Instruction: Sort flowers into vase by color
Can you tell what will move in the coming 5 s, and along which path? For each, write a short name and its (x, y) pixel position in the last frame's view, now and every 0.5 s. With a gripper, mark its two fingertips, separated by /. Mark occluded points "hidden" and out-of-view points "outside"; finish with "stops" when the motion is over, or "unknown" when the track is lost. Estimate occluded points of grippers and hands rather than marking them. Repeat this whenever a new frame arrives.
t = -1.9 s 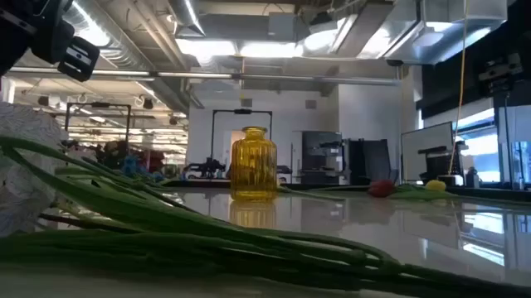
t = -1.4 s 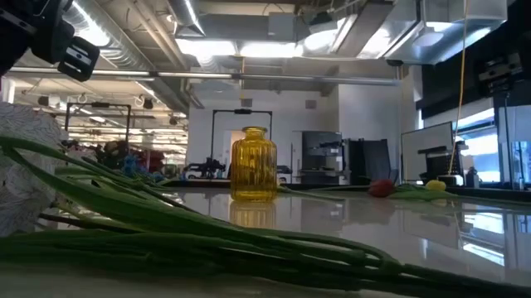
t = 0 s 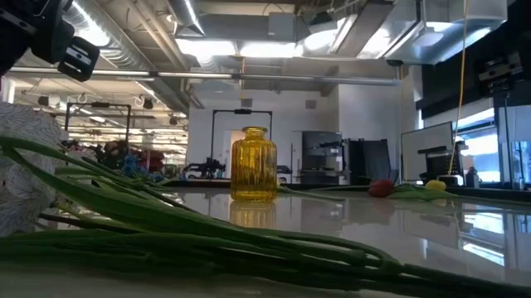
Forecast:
yellow tulip: (284, 191) (284, 191) (284, 191) (284, 191) (284, 191) (284, 191) (281, 189) (276, 139) (274, 22) (274, 13) (272, 4)
robot's left gripper: (58, 1)/outside (58, 1)/outside (58, 1)/outside (58, 1)/outside (58, 1)/outside (58, 1)/outside (58, 1)/outside (58, 1)/outside outside outside (158, 15)/outside
robot's right gripper: outside outside outside outside (326, 104)/(332, 111) (311, 195)/(320, 195) (319, 210)/(320, 209) (306, 128)/(306, 128) (291, 37)/(292, 37) (290, 25)/(290, 25) (284, 19)/(284, 19)

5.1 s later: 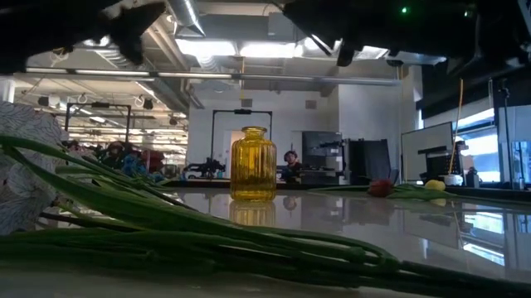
yellow tulip: (272, 2) hidden hidden hidden hidden hidden hidden hidden (262, 29) (256, 33) (252, 54)
robot's left gripper: (172, 4)/outside outside outside outside (279, 1)/(279, 1) outside outside outside outside outside (291, 13)/(291, 13)
robot's right gripper: (284, 12)/(284, 12) outside outside outside outside outside outside outside outside/(340, 1) outside/(342, 4) outside/(342, 5)

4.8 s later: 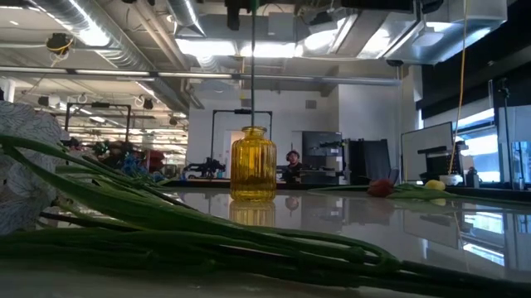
yellow glass vase: (254, 166) (254, 166) (254, 166) (245, 165) (235, 163) stops
yellow tulip: (253, 37) (251, 78) (236, 81) (216, 66) (224, 72) (229, 77) (230, 67) (230, 64) (231, 64) (231, 53) (233, 49)
robot's left gripper: outside (282, 49)/(284, 45) (239, 65)/(245, 48) (213, 25)/outside (241, 37)/(236, 17) (256, 58)/(255, 50) (258, 41)/(258, 40) (263, 36)/(263, 34) (262, 37)/(260, 31) (270, 11)/(268, 2) (274, 1)/outside
robot's right gripper: outside/(341, 4) outside/(339, 9) (318, 3)/(337, 9) (333, 65)/(346, 64) (331, 99)/(345, 101) (333, 91)/(345, 94) (328, 81)/(341, 83) (323, 76)/(336, 79) (317, 70)/(330, 73) (281, 31)/(284, 45) (225, 45)/(235, 58)

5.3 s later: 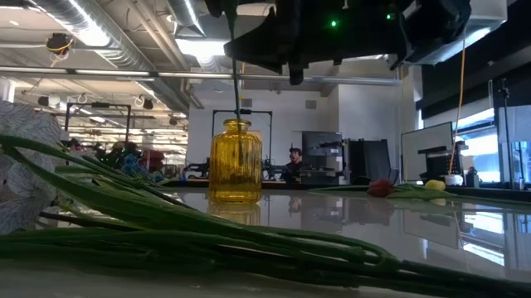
yellow tulip: (234, 51) (236, 46) (232, 76) (228, 93) stops
yellow tulip: (387, 189) (387, 189) (387, 189) (387, 189) (387, 189) (387, 189) (389, 189) (391, 189) (393, 188) (393, 187) (345, 102)
red tulip: (426, 194) (426, 194) (426, 194) (426, 194) (426, 194) (426, 194) (427, 194) (428, 194) (433, 194) (440, 194) (441, 194)
robot's left gripper: outside (249, 18)/(253, 0) (196, 28)/(199, 16) (163, 68)/(166, 60) (152, 90)/(155, 86) (153, 90)/(156, 85) (151, 92)/(153, 86) (146, 96)/(147, 89) (152, 92)/(151, 86) (150, 80)/(144, 71) (119, 7)/outside
robot's right gripper: (225, 50)/(226, 52) (228, 39)/(228, 39) (232, 76)/(234, 78) (269, 71)/(278, 83) (318, 119)/(338, 125) (374, 166)/(392, 170) (370, 187)/(386, 193) (380, 184)/(398, 189) (396, 182)/(415, 185) (403, 196)/(408, 196) (344, 112)/(346, 113)

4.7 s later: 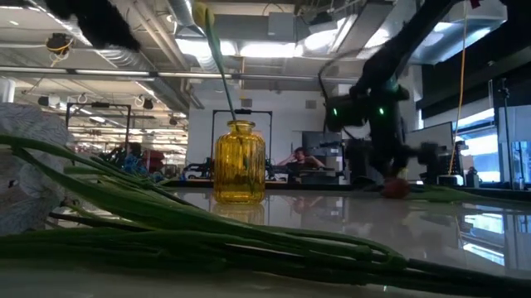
yellow tulip: (386, 179) (319, 51) hidden (240, 25) (243, 56) (239, 70) (236, 84) stops
white flower bunch with long leaves: (158, 222) (158, 222) (158, 222) (158, 222) (158, 222) (158, 222) (158, 222) (158, 222) (159, 230) (208, 213) (229, 202)
robot's left gripper: (142, 47)/(132, 30) outside outside outside outside outside outside outside outside (3, 38)/outside (39, 36)/outside
robot's right gripper: (392, 184)/(394, 184) (313, 62)/(314, 62) outside outside (228, 16)/(230, 18) (235, 34)/(252, 42) outside outside/(242, 30) (111, 241)/(158, 223) (302, 188)/(301, 187) (321, 166)/(304, 161)

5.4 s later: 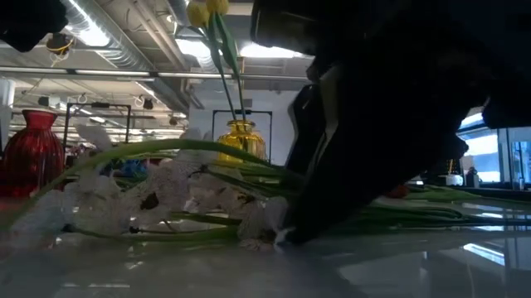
yellow tulip: (236, 84) (236, 84) (236, 84) (236, 84) (236, 85) (236, 85) (236, 86) (238, 90) (240, 95) (242, 99) (243, 101)
white flower bunch with long leaves: (226, 200) (203, 139) (261, 4) hidden hidden hidden (235, 21) (230, 26) (225, 33) (222, 36) (219, 37)
robot's left gripper: (76, 33)/outside outside outside outside outside (179, 9)/outside (173, 12)/outside outside outside outside outside
robot's right gripper: (282, 234)/(275, 211) (258, 168)/(258, 168) outside outside outside outside (227, 7)/(228, 11) (250, 34)/(255, 44) (284, 2)/(289, 18) (288, 13)/(293, 29) outside/(301, 5)

